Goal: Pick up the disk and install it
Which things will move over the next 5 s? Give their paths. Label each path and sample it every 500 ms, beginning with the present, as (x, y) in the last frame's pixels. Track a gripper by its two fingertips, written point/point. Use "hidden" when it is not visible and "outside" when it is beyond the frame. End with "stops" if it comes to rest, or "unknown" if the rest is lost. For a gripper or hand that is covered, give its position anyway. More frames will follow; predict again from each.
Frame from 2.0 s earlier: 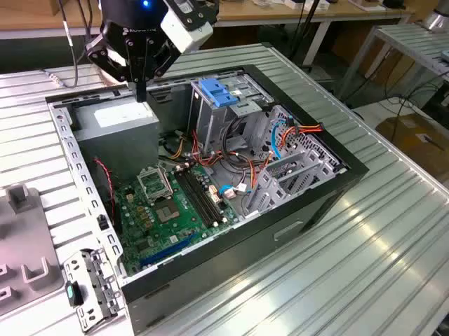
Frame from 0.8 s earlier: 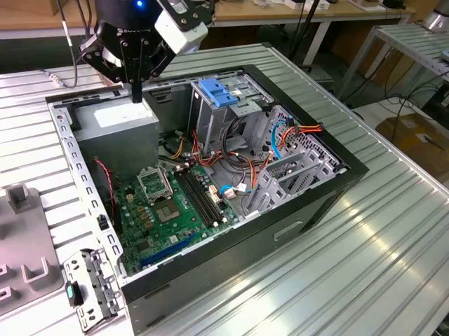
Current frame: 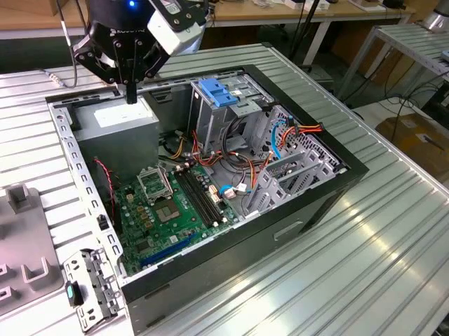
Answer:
gripper: (132, 102)/(132, 102) (127, 103)/(127, 103) (103, 108)/(103, 108) (86, 111)/(86, 112) (65, 116)/(64, 116) (41, 121)/(40, 121) (19, 126)/(18, 126) outside outside outside outside

